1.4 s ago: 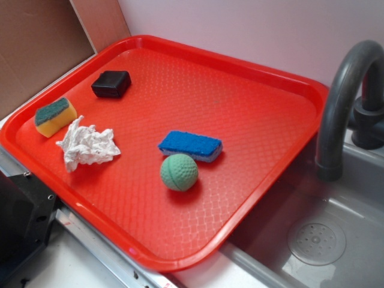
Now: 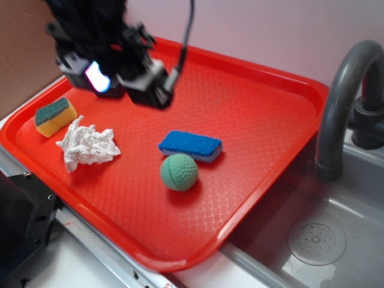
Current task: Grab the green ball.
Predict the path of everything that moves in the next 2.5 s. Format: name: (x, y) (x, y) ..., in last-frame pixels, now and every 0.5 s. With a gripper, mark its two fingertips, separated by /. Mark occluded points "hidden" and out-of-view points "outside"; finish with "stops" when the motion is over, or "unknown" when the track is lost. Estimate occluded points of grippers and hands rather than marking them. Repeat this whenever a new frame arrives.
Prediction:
green ball: (179, 172) (179, 172) (184, 178) (184, 181) (183, 182) (160, 163)
robot's right gripper: (102, 84)/(151, 94) (138, 136)/(186, 152) (157, 163)/(201, 179) (167, 171)/(204, 182) (172, 175)/(195, 185) (147, 142)/(168, 147)

